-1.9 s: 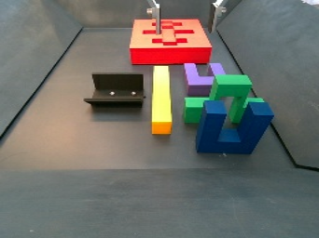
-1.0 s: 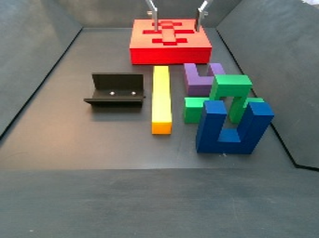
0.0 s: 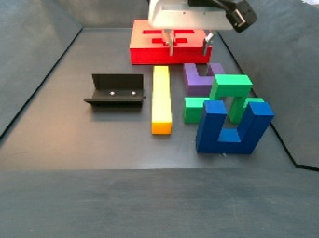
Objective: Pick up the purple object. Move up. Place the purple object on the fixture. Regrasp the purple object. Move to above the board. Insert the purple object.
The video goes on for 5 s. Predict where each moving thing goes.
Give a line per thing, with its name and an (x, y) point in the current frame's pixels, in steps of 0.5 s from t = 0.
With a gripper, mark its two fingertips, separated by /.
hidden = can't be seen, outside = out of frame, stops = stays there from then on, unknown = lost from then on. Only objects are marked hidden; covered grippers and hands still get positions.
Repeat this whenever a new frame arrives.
purple U-shaped block: (206, 79) (206, 79) (206, 79) (206, 79) (206, 80) (207, 80) (208, 81) (208, 81) (212, 69) (205, 53) (186, 25)
gripper: (171, 53)/(201, 54) (172, 59)/(202, 59) (172, 66)/(202, 67) (173, 68)/(202, 68) (174, 71)/(203, 71) (182, 71)/(195, 71) (182, 73)/(195, 73) (183, 73)/(196, 72) (185, 59)/(199, 59) (180, 50)/(194, 50) (158, 18)/(173, 18)

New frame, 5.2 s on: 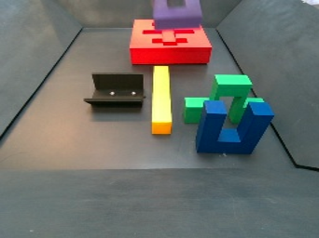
purple U-shaped block: (177, 11) (160, 17) (147, 27) (139, 37) (132, 50) (126, 62) (119, 69) (113, 74) (110, 77) stops
gripper: (150, 1)/(165, 1) (136, 3)/(152, 4) (122, 10)/(139, 12) (111, 19)/(129, 20) (104, 34)/(121, 35) (99, 44)/(117, 44) (94, 52)/(111, 53) (89, 58)/(105, 60) (81, 60)/(111, 63) (75, 51)/(112, 54) (66, 21)/(106, 23)

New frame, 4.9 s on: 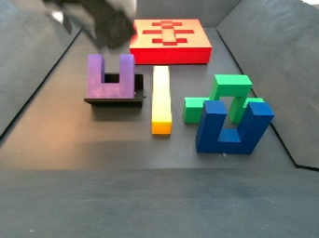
gripper: (68, 26)/(107, 29) (60, 4)/(102, 3) (52, 16)/(97, 14) (49, 27)/(93, 25) (60, 36)/(99, 36) (68, 50)/(104, 49) (73, 59)/(109, 58) (77, 64)/(113, 62) (79, 65)/(114, 64) stops

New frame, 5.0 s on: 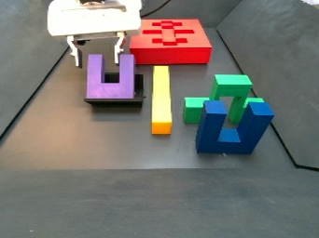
gripper: (79, 66)/(115, 64) (78, 69)/(113, 67) (73, 68)/(109, 68) (83, 68)/(99, 68) (85, 68)/(101, 68) (85, 69)/(101, 68) (85, 68)/(102, 67) (65, 1)/(86, 0) outside outside outside

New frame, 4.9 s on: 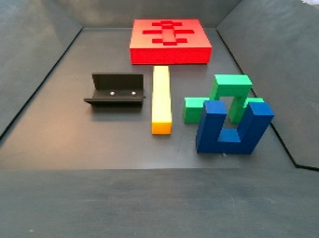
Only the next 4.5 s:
purple U-shaped block: hidden hidden hidden (163, 0) (164, 2) (166, 6) (167, 9) (169, 10) (169, 14) (169, 17)
gripper: outside outside outside outside outside outside (149, 0)/(160, 1) outside/(163, 1) (151, 4)/(163, 5) (151, 14)/(162, 14)

